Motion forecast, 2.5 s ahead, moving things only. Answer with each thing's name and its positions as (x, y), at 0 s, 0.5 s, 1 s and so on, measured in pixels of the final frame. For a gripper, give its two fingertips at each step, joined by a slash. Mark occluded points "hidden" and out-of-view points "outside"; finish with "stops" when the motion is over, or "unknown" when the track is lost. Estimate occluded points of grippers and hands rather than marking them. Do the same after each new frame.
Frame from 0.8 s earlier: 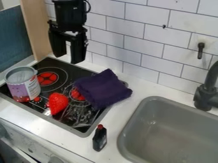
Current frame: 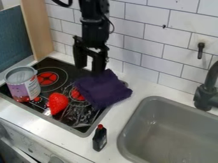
purple cloth: (103, 89) (103, 89) (103, 89) (100, 88) (85, 83) (77, 77)
black robot gripper: (80, 68)/(97, 75) (88, 80)/(104, 88) (89, 86)/(105, 96) (86, 85)/(102, 95) (70, 80)/(87, 89) (63, 75)/(81, 82)

